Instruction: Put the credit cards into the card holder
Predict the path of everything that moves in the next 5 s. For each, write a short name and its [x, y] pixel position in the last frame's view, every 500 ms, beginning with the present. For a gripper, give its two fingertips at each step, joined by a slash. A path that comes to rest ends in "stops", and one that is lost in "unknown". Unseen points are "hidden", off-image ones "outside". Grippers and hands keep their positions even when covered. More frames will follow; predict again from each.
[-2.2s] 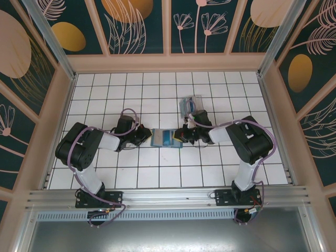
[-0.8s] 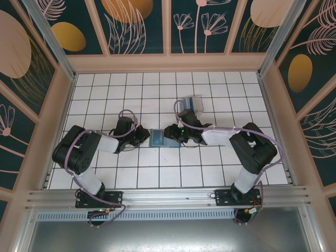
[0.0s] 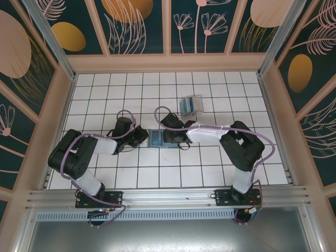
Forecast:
teal card holder: [164, 139] [163, 139] [163, 139] [163, 139] [163, 139] [163, 139] [167, 139] [170, 138] [173, 138] [173, 138] [167, 138]
robot's left gripper: [148, 135]/[149, 135] [148, 135]/[149, 135] [148, 136]/[148, 136] [148, 136]/[148, 136] [148, 136]/[148, 136] [148, 136]/[148, 136] [149, 135]/[149, 135] [158, 130]/[159, 129] [173, 133]/[175, 131] [172, 133]/[176, 130] [161, 128]/[163, 127]
robot's right gripper: [168, 137]/[177, 136] [179, 135]/[186, 134] [187, 132]/[188, 132] [176, 135]/[184, 135] [175, 135]/[181, 135] [178, 132]/[181, 132] [179, 134]/[179, 134] [177, 132]/[177, 132] [180, 133]/[180, 133] [184, 131]/[184, 132] [176, 133]/[176, 133]

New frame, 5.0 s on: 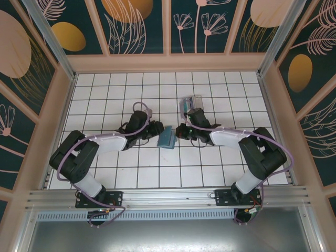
robot's left gripper: [161, 128]/[163, 127] [164, 136]/[165, 135] [164, 135]/[166, 134] [162, 136]/[163, 135] stops
robot's right gripper: [176, 133]/[176, 133] [173, 131]/[173, 131] [171, 133]/[171, 133] [170, 132]/[170, 132] [169, 133]/[170, 133] [167, 135]/[169, 135] [167, 135]/[169, 135] [170, 133]/[174, 133] [168, 137]/[173, 135] stops

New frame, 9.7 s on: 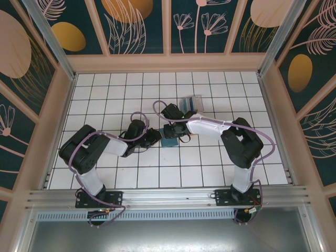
teal card holder: [169, 138] [169, 138] [169, 138] [169, 138] [169, 138] [169, 138] [169, 138] [169, 139] [170, 141] [174, 145] [171, 141]
robot's left gripper: [161, 137]/[162, 136] [161, 137]/[162, 136] [161, 137]/[162, 136] [160, 138]/[161, 137] [160, 138]/[161, 137] [160, 138]/[161, 137] [160, 138]/[161, 137] [160, 138]/[161, 137] [160, 139]/[161, 138] [155, 137]/[156, 136] [145, 129]/[146, 127]
robot's right gripper: [168, 134]/[174, 133] [168, 136]/[173, 135] [170, 136]/[171, 135] [169, 135]/[170, 135] [169, 135]/[169, 135] [168, 135]/[168, 135] [168, 135]/[168, 135] [168, 135]/[168, 135] [170, 138]/[170, 138] [175, 142]/[175, 142] [171, 139]/[171, 139]

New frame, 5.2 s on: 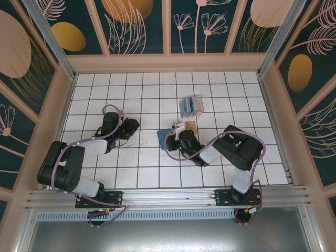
robot's left gripper: [138, 126]/[139, 124] [133, 127]/[134, 125] [134, 131]/[135, 129] [134, 132]/[135, 131] stops
robot's right gripper: [168, 137]/[168, 137] [165, 133]/[169, 132] [162, 127]/[166, 126] [164, 135]/[169, 134] [167, 135]/[172, 134] [165, 136]/[170, 134] [166, 137]/[168, 136] [165, 135]/[167, 134] [166, 135]/[168, 135] [167, 135]/[167, 135] [166, 135]/[170, 134]

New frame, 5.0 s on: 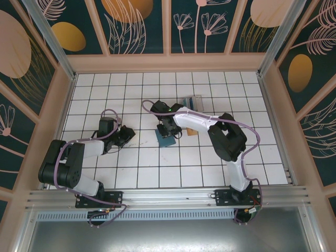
robot's left gripper: [134, 134]/[135, 133] [134, 134]/[135, 133] [134, 134]/[135, 133] [134, 134]/[135, 133] [134, 134]/[135, 133] [134, 134]/[135, 133] [134, 134]/[135, 134] [138, 136]/[139, 136] [147, 139]/[148, 138] [151, 138]/[152, 137] [153, 138]/[153, 137]

